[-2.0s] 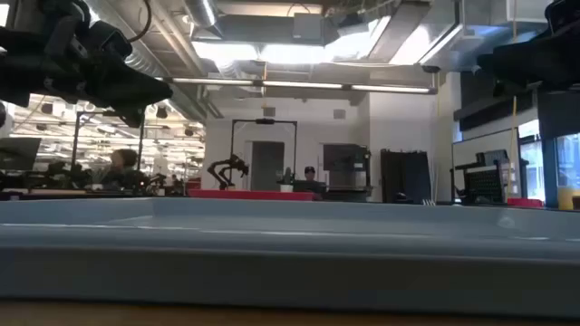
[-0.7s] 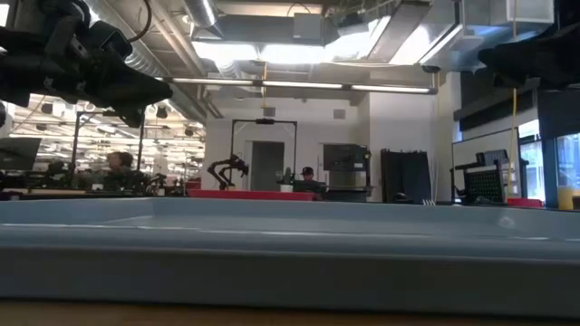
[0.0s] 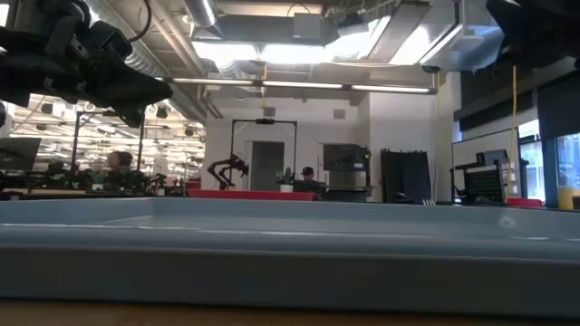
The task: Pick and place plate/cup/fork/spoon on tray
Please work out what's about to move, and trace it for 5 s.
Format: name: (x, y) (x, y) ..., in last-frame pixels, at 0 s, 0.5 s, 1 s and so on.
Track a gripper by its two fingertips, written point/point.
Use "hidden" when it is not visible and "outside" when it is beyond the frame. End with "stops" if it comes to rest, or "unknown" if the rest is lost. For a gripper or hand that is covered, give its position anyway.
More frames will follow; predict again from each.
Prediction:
red plate: (251, 196) (251, 196) (251, 196) (251, 196) (251, 196) (251, 196) (251, 196) (251, 196) (246, 195) (239, 193) (238, 191)
robot's left gripper: (170, 91)/(168, 88) (178, 90)/(178, 87) (175, 86)/(176, 85) (176, 88)/(177, 86) (176, 94)/(177, 92) (176, 107)/(177, 105) stops
robot's right gripper: outside/(489, 0) (477, 15)/(469, 26) outside (345, 66)/(351, 67) (300, 108)/(306, 109) (300, 160)/(307, 162) (300, 175)/(307, 178) (306, 191)/(314, 193) (300, 193)/(308, 195) (297, 198)/(305, 201) (293, 207)/(302, 209)

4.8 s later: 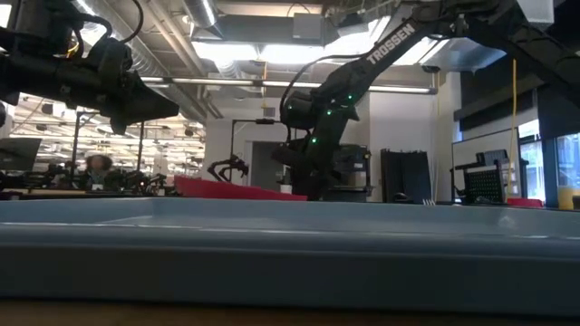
red plate: (238, 191) (238, 192) (246, 189) (301, 156) (370, 131) (420, 169) (357, 170) (353, 192) (350, 209) stops
robot's left gripper: (176, 107)/(177, 105) (176, 107)/(177, 105) (176, 107)/(177, 105) (176, 107)/(177, 105) (176, 107)/(177, 105) (176, 107)/(177, 105) (176, 107)/(177, 105) (177, 106)/(177, 104) (176, 104)/(176, 101) (141, 8)/(136, 1) outside
robot's right gripper: (293, 207)/(301, 209) (293, 207)/(300, 209) (289, 187)/(290, 187) (318, 116)/(318, 116) (367, 103)/(367, 103) (403, 130)/(403, 130) (378, 126)/(380, 126) (375, 126)/(378, 126) (375, 125)/(378, 125) (334, 96)/(338, 95) (326, 76)/(330, 74)

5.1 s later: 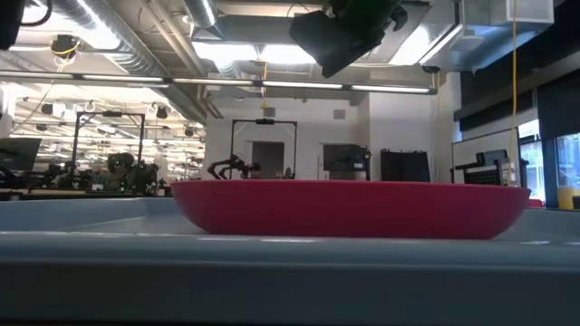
robot's right gripper: (326, 77)/(330, 75) (326, 86)/(331, 84) stops

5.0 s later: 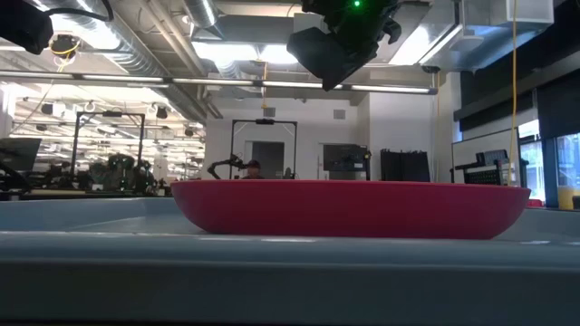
red textured cup: hidden hidden hidden hidden (5, 131) (41, 134) (122, 118) (173, 117) (180, 141) (185, 160) (184, 160)
robot's left gripper: outside outside outside outside outside (27, 85)/(27, 85) (145, 35)/(145, 35) (178, 93)/(178, 93) (182, 121)/(182, 121) stops

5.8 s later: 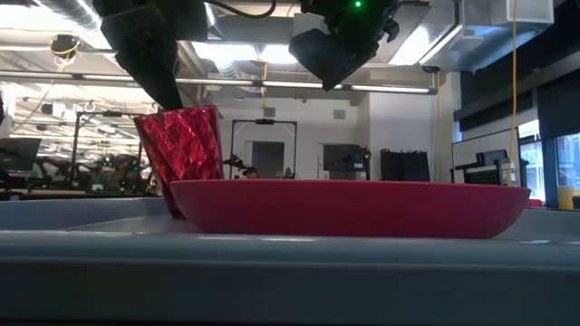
robot's left gripper: (186, 121)/(186, 121) (186, 121)/(186, 121) (186, 121)/(186, 121) (186, 120)/(186, 120) (191, 118)/(191, 118) (194, 116)/(194, 116) (195, 116)/(195, 116) (193, 118)/(193, 117) (193, 118)/(193, 117) (209, 111)/(210, 110) (241, 69)/(242, 68)
robot's right gripper: (326, 90)/(330, 87) (326, 91)/(330, 89) (326, 91)/(330, 89) (326, 92)/(330, 89) (326, 92)/(330, 89) (326, 92)/(330, 89) (326, 92)/(330, 89) (326, 92)/(330, 89) (326, 91)/(330, 89) (327, 88)/(330, 85) (370, 105)/(372, 102)

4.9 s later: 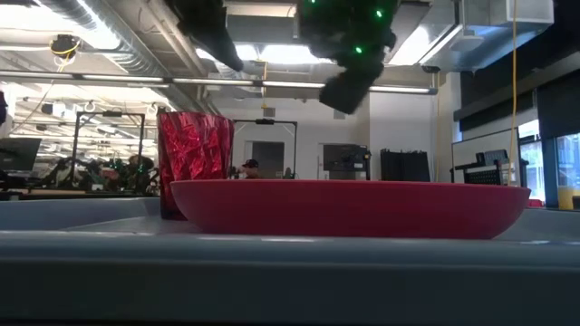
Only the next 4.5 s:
robot's right gripper: (353, 104)/(356, 100) (429, 147)/(431, 143) (475, 141)/(480, 137) (427, 163)/(431, 164) (434, 169)/(439, 170) (470, 187)/(475, 188) (467, 211)/(473, 213) (457, 202)/(463, 203) (469, 207)/(475, 208) (468, 208)/(474, 208)

